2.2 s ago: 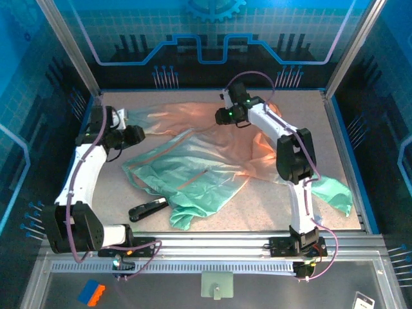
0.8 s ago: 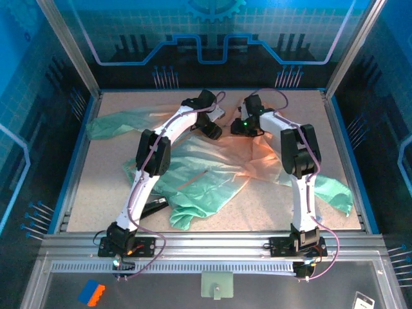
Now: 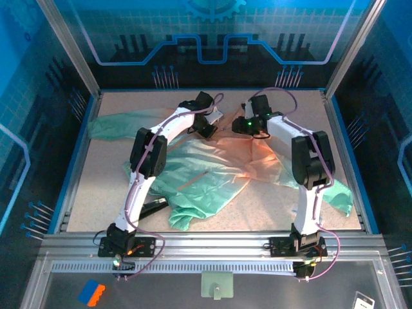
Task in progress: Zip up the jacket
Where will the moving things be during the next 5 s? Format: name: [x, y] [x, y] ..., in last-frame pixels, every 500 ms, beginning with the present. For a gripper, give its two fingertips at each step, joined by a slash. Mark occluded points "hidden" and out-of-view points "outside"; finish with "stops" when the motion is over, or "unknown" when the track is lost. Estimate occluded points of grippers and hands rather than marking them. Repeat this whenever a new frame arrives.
robot's left gripper: [210, 135]/[211, 135] [215, 126]/[215, 126] stops
robot's right gripper: [233, 128]/[239, 129] [228, 119]/[233, 120] [228, 119]/[233, 120] [227, 117]/[232, 119] [227, 116]/[229, 117] [228, 116]/[228, 116] [231, 119]/[231, 119] [236, 115]/[236, 115] [240, 105]/[240, 105] [244, 104]/[245, 104] [248, 102]/[248, 102]

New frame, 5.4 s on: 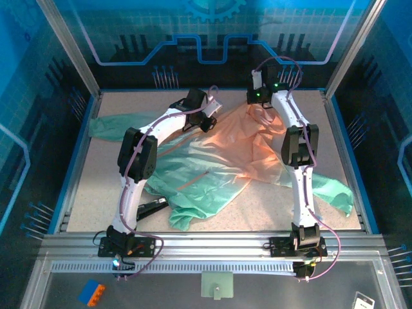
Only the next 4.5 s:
robot's left gripper: [214, 124]/[214, 124] [213, 124]/[214, 124] [207, 119]/[215, 125] [187, 94]/[200, 103] [141, 125]/[163, 129] [129, 152]/[151, 150] [130, 147]/[151, 145] [132, 145]/[153, 143] stops
robot's right gripper: [249, 97]/[249, 97] [251, 96]/[251, 96] [253, 94]/[259, 93] [261, 88]/[272, 86] [262, 127]/[283, 124] [271, 154]/[294, 151] [269, 146]/[292, 143] [267, 142]/[289, 140] stops

